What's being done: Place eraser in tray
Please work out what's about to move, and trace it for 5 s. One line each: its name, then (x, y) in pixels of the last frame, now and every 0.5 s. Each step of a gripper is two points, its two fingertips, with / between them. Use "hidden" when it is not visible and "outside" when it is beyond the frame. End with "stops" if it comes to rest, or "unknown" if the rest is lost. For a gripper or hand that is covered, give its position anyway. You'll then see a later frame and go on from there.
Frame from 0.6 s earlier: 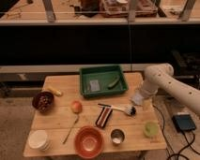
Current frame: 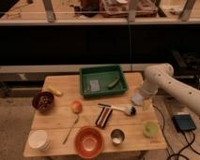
robot's right gripper: (143, 109)/(135, 92) (143, 109)/(135, 92) (143, 109)/(135, 92) (143, 109)/(134, 92) (134, 115)/(122, 99) (121, 123)/(106, 108) (117, 126)/(100, 114) (114, 125)/(98, 113) (110, 120)/(97, 111) (104, 119)/(101, 117) (104, 121)/(103, 120)

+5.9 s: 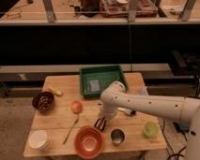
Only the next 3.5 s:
black striped eraser: (103, 120) (104, 116) (105, 109) (105, 94) (100, 84) (95, 83) stops
robot's right gripper: (104, 121)/(103, 120) (105, 116)/(104, 116) (105, 109)/(104, 108) (107, 91)/(106, 91) (100, 82)/(100, 81) (95, 85)/(92, 82) (98, 89)/(88, 79) (100, 90)/(88, 78)

